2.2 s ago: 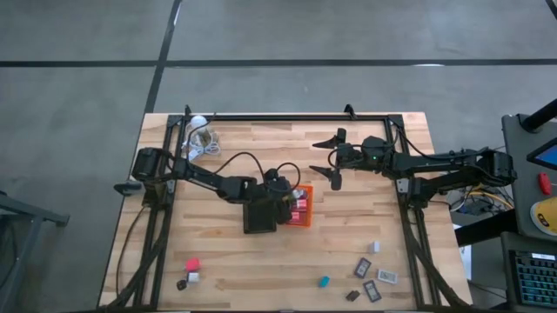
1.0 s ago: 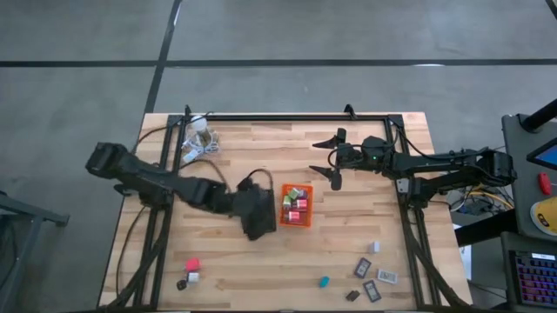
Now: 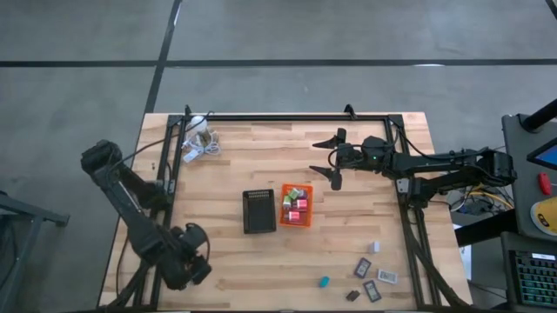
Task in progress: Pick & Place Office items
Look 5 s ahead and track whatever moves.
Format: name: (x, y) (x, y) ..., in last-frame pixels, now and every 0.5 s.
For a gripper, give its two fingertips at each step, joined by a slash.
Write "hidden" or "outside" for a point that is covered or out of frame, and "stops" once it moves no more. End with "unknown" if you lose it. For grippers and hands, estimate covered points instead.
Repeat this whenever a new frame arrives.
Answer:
pink thread spool: hidden (192, 264) (193, 264) (194, 263) (196, 263) (197, 262) (198, 260) (214, 246) (242, 224) (271, 214) (287, 209)
robot's left gripper: (198, 252)/(206, 263) (188, 258)/(194, 270) (189, 260)/(194, 273) (190, 259)/(195, 272) (192, 259)/(197, 271) (193, 261)/(197, 270) (195, 260)/(199, 268) (218, 244)/(221, 253) (243, 218)/(248, 227) (274, 209)/(276, 219) (291, 208)/(292, 217)

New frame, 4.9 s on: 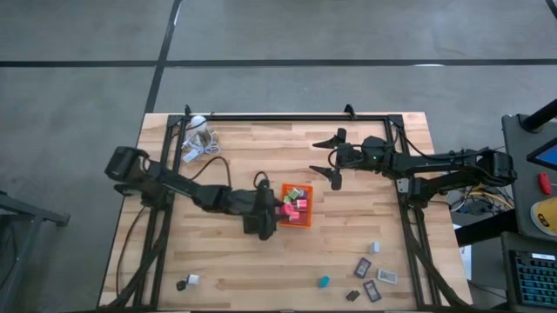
robot's left gripper: (288, 207)/(289, 216) (296, 203)/(296, 211) (291, 204)/(291, 213) (291, 204)/(292, 213) (291, 202)/(292, 215) (287, 208)/(287, 224) (250, 223)/(256, 240) (216, 256)/(220, 272) (196, 269)/(198, 287) stops

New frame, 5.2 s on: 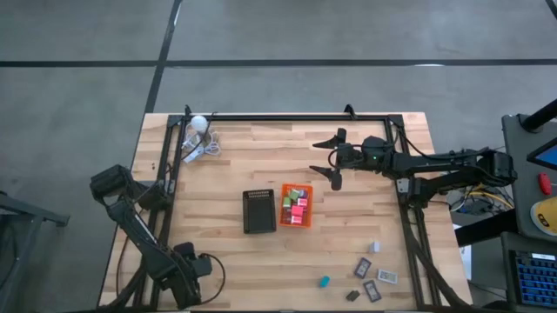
white thread spool: hidden hidden hidden hidden hidden hidden (275, 222) (292, 208) (303, 198) (305, 194) (305, 194)
robot's left gripper: (195, 268)/(196, 285) (195, 269)/(197, 282) (195, 270)/(196, 279) (196, 270)/(198, 279) (211, 263)/(213, 271) (249, 237)/(252, 246) (282, 216)/(284, 226) (297, 206)/(298, 215) (309, 194)/(310, 202) stops

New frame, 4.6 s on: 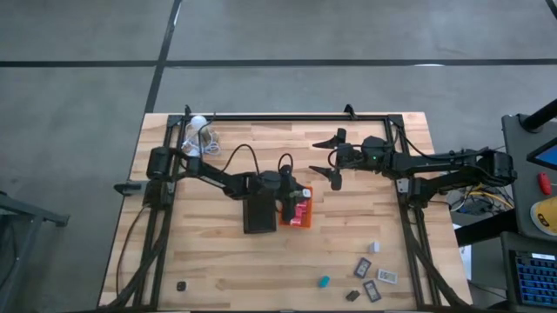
robot's left gripper: (308, 191)/(309, 199) (307, 193)/(308, 201) (307, 192)/(308, 202) (306, 191)/(308, 203) (304, 193)/(306, 207) (263, 207)/(269, 220) (227, 232)/(236, 241) (218, 257)/(223, 269) (207, 267)/(211, 280) (196, 275)/(199, 289) (184, 281)/(185, 296)

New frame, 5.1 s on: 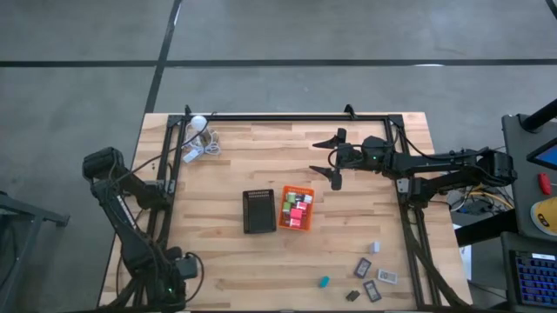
robot's left gripper: (185, 280)/(185, 296) (179, 281)/(179, 297) (180, 279)/(180, 294) (183, 279)/(183, 293) (184, 278)/(185, 293) (184, 279)/(185, 293) (184, 280)/(185, 293) (184, 282)/(185, 292) (185, 284)/(185, 293) (187, 289)/(187, 298) (202, 285)/(201, 295)

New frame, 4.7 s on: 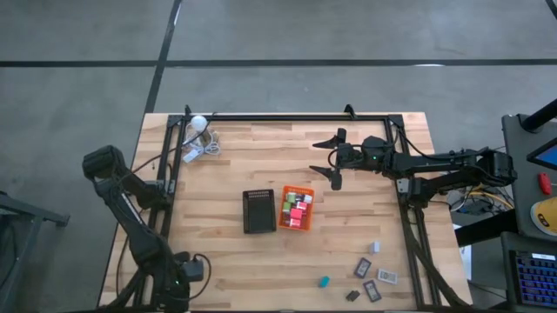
black and white thread spool: hidden hidden (234, 252) (250, 226) (261, 222) (269, 217) (281, 209) (290, 200) stops
robot's left gripper: (190, 291)/(189, 300) (212, 276)/(210, 286) (237, 246)/(238, 256) (252, 220)/(255, 229) (262, 217)/(264, 228) (268, 213)/(268, 223) (282, 207)/(283, 217) (290, 196)/(291, 204) (290, 197)/(291, 206) (290, 197)/(292, 210) (291, 196)/(293, 210)

